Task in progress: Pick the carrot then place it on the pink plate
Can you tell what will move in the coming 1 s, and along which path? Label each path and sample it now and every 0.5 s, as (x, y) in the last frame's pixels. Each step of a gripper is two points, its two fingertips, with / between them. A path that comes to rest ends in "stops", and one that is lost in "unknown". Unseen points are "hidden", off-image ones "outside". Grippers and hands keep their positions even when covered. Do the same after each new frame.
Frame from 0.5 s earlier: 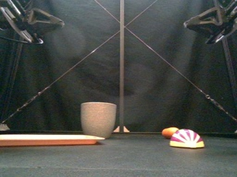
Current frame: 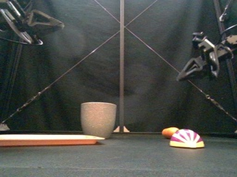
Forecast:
right gripper: (178, 80)/(177, 79) (174, 106)/(169, 100) (173, 125)/(164, 121)

